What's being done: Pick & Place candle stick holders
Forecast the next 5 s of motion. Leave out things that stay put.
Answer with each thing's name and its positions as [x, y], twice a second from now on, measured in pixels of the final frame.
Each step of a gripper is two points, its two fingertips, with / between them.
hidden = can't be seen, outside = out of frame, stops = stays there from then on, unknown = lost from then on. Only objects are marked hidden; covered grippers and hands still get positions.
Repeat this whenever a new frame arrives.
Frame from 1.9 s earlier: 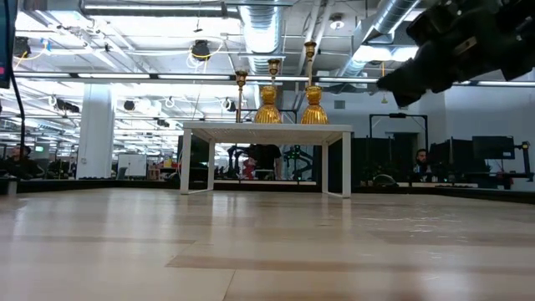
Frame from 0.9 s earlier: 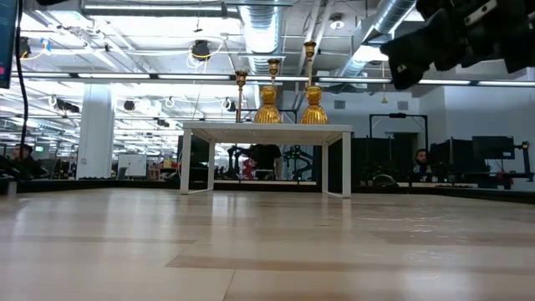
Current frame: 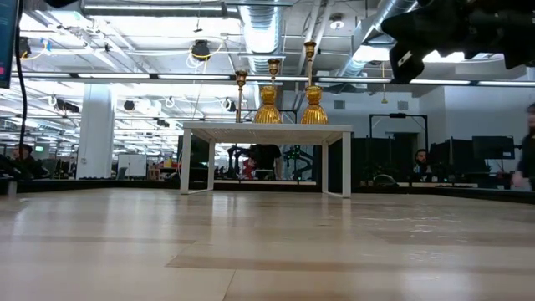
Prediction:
ribbed gold bell-shaped candle holder: hidden hidden hidden hidden hidden hidden hidden hidden hidden [51, 118] [153, 88]
robot's left gripper: outside outside outside outside outside outside outside outside outside [54, 92]/[50, 89] [144, 59]/[143, 56]
robot's right gripper: [383, 27]/[383, 27] [390, 43]/[390, 43] [390, 44]/[390, 44] [390, 44]/[390, 44] [390, 45]/[390, 45] [391, 48]/[391, 48] [391, 48]/[391, 48] [391, 47]/[391, 47] [392, 53]/[392, 53] [394, 59]/[394, 59] [399, 74]/[399, 74]

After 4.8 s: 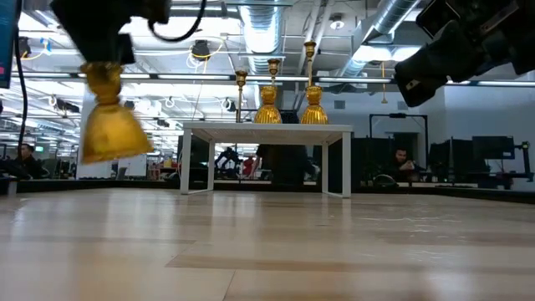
ribbed gold bell-shaped candle holder: [111, 115] [216, 48] [225, 66] [233, 82] [230, 90] [227, 99] [227, 102] stops
robot's left gripper: [104, 87]/[103, 84] [201, 28]/[201, 25] [218, 47]/[219, 46] [222, 70]/[223, 69] [218, 79]/[219, 78] [221, 87]/[223, 86] [223, 89]/[224, 88] [222, 94]/[224, 93] [227, 96]/[231, 94] [223, 71]/[227, 68] [214, 2]/[214, 1]
robot's right gripper: [397, 69]/[397, 69] [399, 74]/[399, 74] [401, 81]/[401, 81] [403, 84]/[403, 84] [403, 85]/[403, 85] [406, 92]/[406, 92] [406, 92]/[406, 92] [407, 93]/[407, 93] [407, 93]/[407, 93] [407, 93]/[407, 93] [400, 80]/[400, 80]

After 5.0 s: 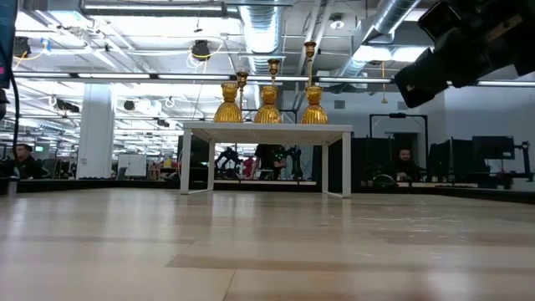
robot's left gripper: [214, 2]/[214, 1] [214, 28]/[214, 28] [202, 60]/[202, 60] [203, 75]/[203, 75] [217, 92]/[217, 92] [220, 104]/[220, 104] [223, 104]/[223, 104] [242, 83]/[243, 83] [239, 104]/[239, 104] stops
robot's right gripper: [400, 80]/[400, 80] [389, 71]/[389, 71] [385, 59]/[385, 59] [366, 54]/[366, 54] [365, 51]/[365, 51] [364, 49]/[364, 49] [361, 52]/[361, 52] [359, 57]/[359, 57] [359, 63]/[359, 63] stops

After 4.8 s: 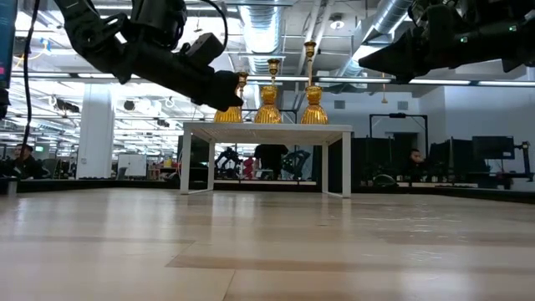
robot's left gripper: [242, 101]/[242, 101] [236, 104]/[236, 104] [246, 96]/[246, 96] [254, 92]/[254, 92] [262, 100]/[262, 100] [261, 100]/[261, 100] [265, 99]/[265, 99] [262, 100]/[262, 100] [262, 94]/[262, 94] [259, 96]/[259, 96] [264, 90]/[264, 90]

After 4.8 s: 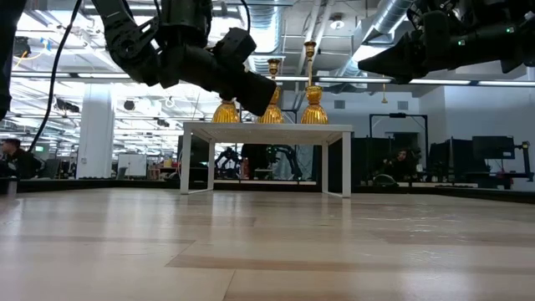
robot's left gripper: [264, 92]/[264, 92] [249, 89]/[249, 89] [241, 77]/[241, 77] [198, 77]/[198, 77] [210, 101]/[210, 101] [208, 108]/[208, 108] [212, 106]/[212, 106] [216, 111]/[216, 111] [221, 115]/[221, 115] [235, 92]/[235, 92] [250, 91]/[250, 91]

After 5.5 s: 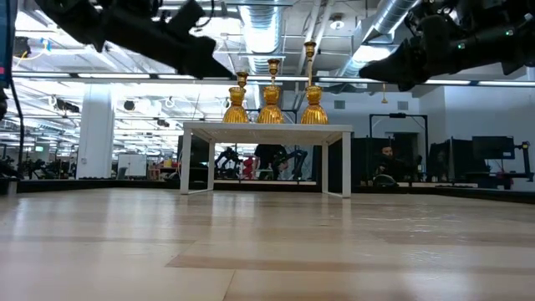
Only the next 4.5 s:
robot's left gripper: [232, 74]/[232, 74] [225, 63]/[225, 63] [225, 68]/[225, 68] [225, 68]/[225, 68] [225, 63]/[225, 63] [224, 73]/[225, 73] [230, 78]/[230, 78] [243, 78]/[243, 78] [243, 85]/[243, 85] [237, 85]/[237, 85]

